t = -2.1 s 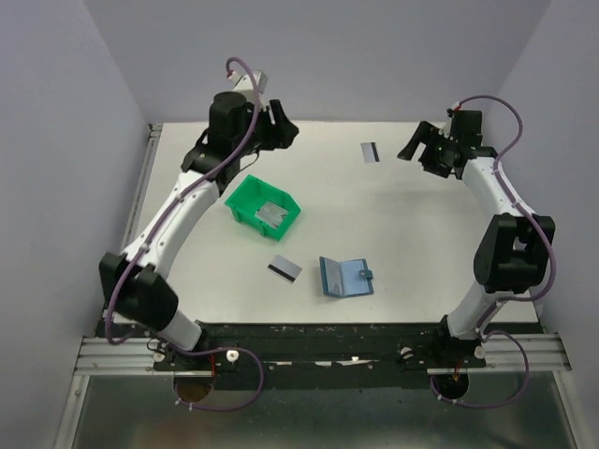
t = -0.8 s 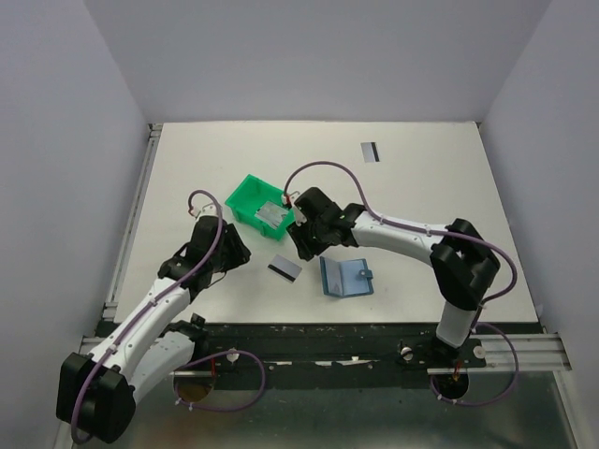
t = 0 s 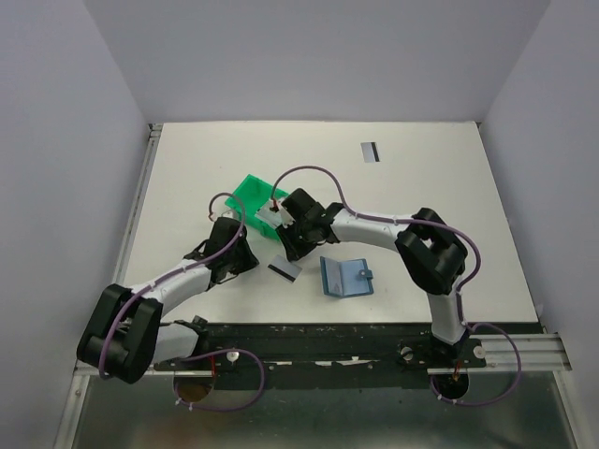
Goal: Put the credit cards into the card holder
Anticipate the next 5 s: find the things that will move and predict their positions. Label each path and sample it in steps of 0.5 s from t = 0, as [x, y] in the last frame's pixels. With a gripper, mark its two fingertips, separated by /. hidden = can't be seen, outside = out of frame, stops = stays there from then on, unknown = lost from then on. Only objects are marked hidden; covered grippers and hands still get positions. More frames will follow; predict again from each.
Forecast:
grey card with black stripe: [285, 268] [276, 279] [276, 296] [278, 313] [276, 318] [276, 317] [275, 316] [275, 321] [268, 324] [263, 326] [268, 319]
robot's left gripper: [258, 260]/[258, 260] [269, 256]/[269, 256] [271, 274]/[271, 274] [272, 293]/[272, 293] [270, 296]/[270, 296] [271, 295]/[271, 295] [271, 294]/[271, 294] [274, 300]/[274, 300] [272, 304]/[272, 304] [269, 302]/[269, 302] [256, 297]/[259, 295]
robot's right gripper: [288, 260]/[294, 256] [280, 279]/[284, 275] [279, 292]/[283, 288] [282, 308]/[286, 304] [282, 321]/[286, 317] [284, 330]/[296, 322] [287, 335]/[301, 332] [275, 334]/[287, 333] [274, 328]/[278, 328] [271, 326]/[271, 326] [274, 318]/[274, 318]

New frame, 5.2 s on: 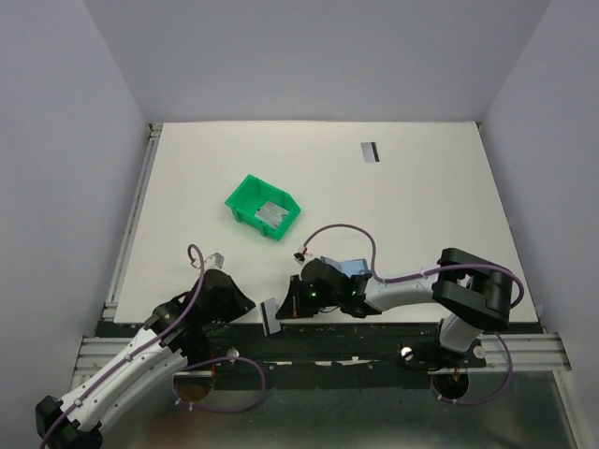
grey card with black stripe: [271, 316] [273, 318] [273, 319] [272, 318] [263, 312] [257, 309] [256, 309] [256, 309] [264, 310] [280, 313] [289, 318]
robot's left gripper: [253, 305]/[254, 304] [258, 308]/[258, 308] [261, 309]/[261, 309] [265, 308]/[265, 308] [267, 306]/[267, 306] [253, 309]/[257, 307] [243, 304]/[248, 301] [237, 307]/[242, 304] [244, 305]/[248, 303] [273, 310]/[276, 309] [284, 312]/[287, 311]
robot's right gripper: [277, 315]/[277, 315] [282, 312]/[282, 312] [283, 320]/[291, 320] [273, 328]/[283, 328] [269, 323]/[272, 323] [266, 319]/[268, 319] [266, 318]/[269, 319] [265, 318]/[269, 319] [270, 320]/[275, 321] [283, 325]/[289, 327] [288, 328]/[295, 330]

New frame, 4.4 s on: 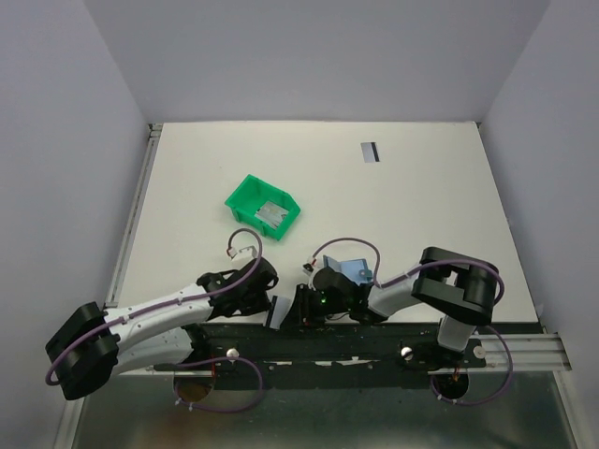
grey card with black stripe: [278, 312] [287, 317] [295, 319] [298, 305] [302, 277] [310, 261] [309, 259] [309, 258] [308, 257] [338, 257] [377, 257]
robot's left gripper: [267, 307]/[270, 306] [283, 312]/[286, 311] [285, 316]/[287, 315] [282, 320]/[285, 319] [262, 273]/[279, 268] [270, 244]/[288, 244] [288, 242]/[297, 244] [301, 242]/[301, 242] [298, 243]/[298, 243] [291, 243]/[300, 244] [315, 239]/[336, 238]
robot's right gripper: [281, 325]/[286, 326] [288, 329]/[295, 331] [291, 325]/[296, 327] [295, 312]/[295, 312] [299, 269]/[299, 269] [301, 263]/[301, 263] [299, 261]/[299, 261] [306, 264]/[305, 263] [307, 262]/[306, 261] [310, 252]/[310, 252] [379, 263]/[379, 263]

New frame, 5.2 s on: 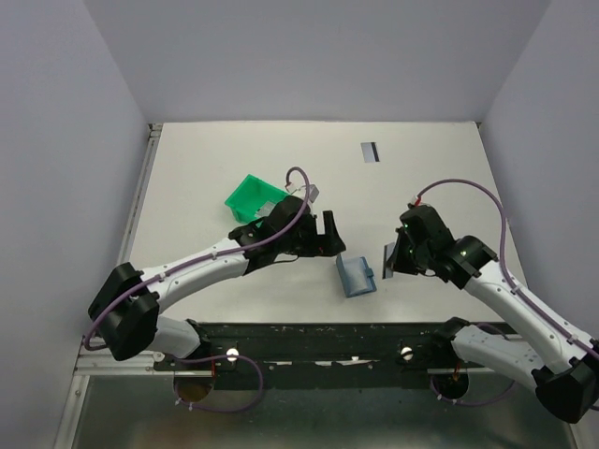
grey card with black stripe: [389, 260] [394, 260] [388, 261] [384, 267] [380, 273] [377, 277] [364, 279] [355, 282] [350, 281] stops
blue card holder: [357, 276] [356, 277] [355, 279] [353, 280] [351, 281] [351, 281] [351, 282] [351, 282] [347, 284] stops
robot's left gripper: [320, 247]/[345, 247] [344, 281]/[358, 282] [341, 289]/[343, 289] [334, 290]/[334, 290] [333, 291]/[333, 291] [333, 291]/[333, 291] [333, 292]/[333, 292] [334, 292]/[334, 292] [333, 292]/[333, 292] [313, 292]/[323, 293] [312, 273]/[325, 275]
robot's right gripper: [389, 263]/[389, 263] [396, 264]/[396, 264] [392, 265]/[392, 265] [383, 269]/[383, 269] [377, 277]/[377, 277] [377, 280]/[377, 280] [364, 281]/[364, 281] [355, 284]/[355, 284] [345, 280]/[345, 280] stops

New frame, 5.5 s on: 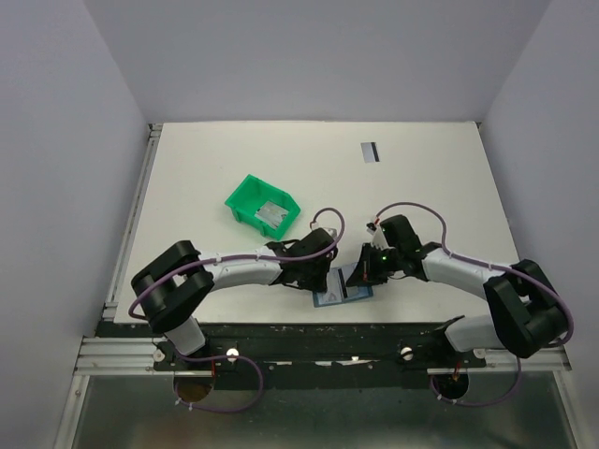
grey card with black stripe: [349, 281] [366, 283] [373, 285] [373, 286] [366, 287] [375, 287] [381, 283] [376, 273] [370, 270] [375, 275] [377, 279]
robot's right gripper: [348, 283]/[348, 283] [367, 284]/[367, 284] [374, 288]/[374, 288] [374, 289]/[374, 289] [364, 289]/[364, 289] [374, 289]/[374, 289] [391, 280]/[391, 280] [380, 269]/[380, 269] [362, 276]/[362, 276] [367, 282]/[367, 282] [377, 281]/[377, 281]

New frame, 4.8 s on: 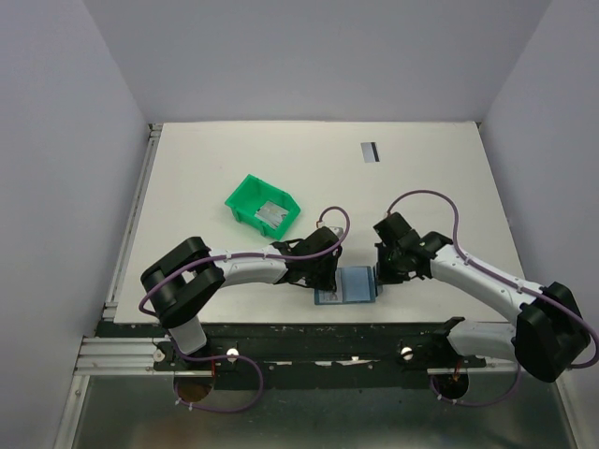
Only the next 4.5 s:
grey card with black stripe: [378, 279] [375, 279] [372, 279] [372, 280] [372, 281] [368, 283] [369, 284] [367, 284] [365, 284] [362, 283]
robot's right gripper: [378, 281]/[378, 281] [376, 278]/[376, 278] [371, 280]/[371, 280] [371, 283]/[371, 283] [371, 283]/[371, 283] [364, 285]/[364, 285] [370, 286]/[370, 286] [372, 285]/[372, 285] [367, 285]/[367, 285] [359, 285]/[359, 285]

